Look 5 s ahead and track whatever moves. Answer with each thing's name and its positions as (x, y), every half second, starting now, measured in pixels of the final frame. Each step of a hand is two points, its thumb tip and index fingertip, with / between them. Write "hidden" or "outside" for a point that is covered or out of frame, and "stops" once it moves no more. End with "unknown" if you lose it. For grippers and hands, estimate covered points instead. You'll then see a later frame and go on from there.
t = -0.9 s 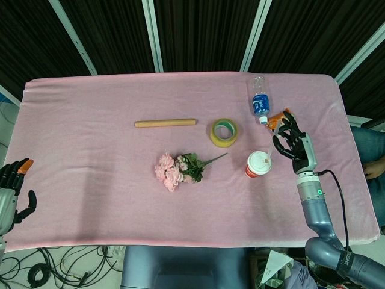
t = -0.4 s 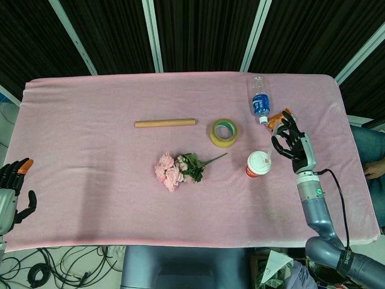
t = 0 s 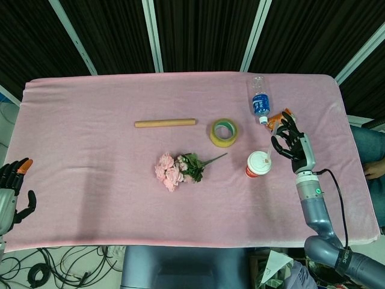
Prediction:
translucent drinking straw: (271, 141) (271, 143) (270, 144) (271, 144) (271, 145) (271, 146) (270, 149) (270, 153) (268, 158) stops
right robot hand: (273, 137)/(274, 134) (272, 138)/(274, 135) (271, 139)/(273, 135) (272, 139)/(273, 135) (273, 140)/(273, 135) (273, 141)/(272, 136) (271, 144)/(270, 138) (270, 148)/(269, 142) (267, 154)/(266, 145) (276, 160)/(284, 146) (309, 184)/(320, 155)

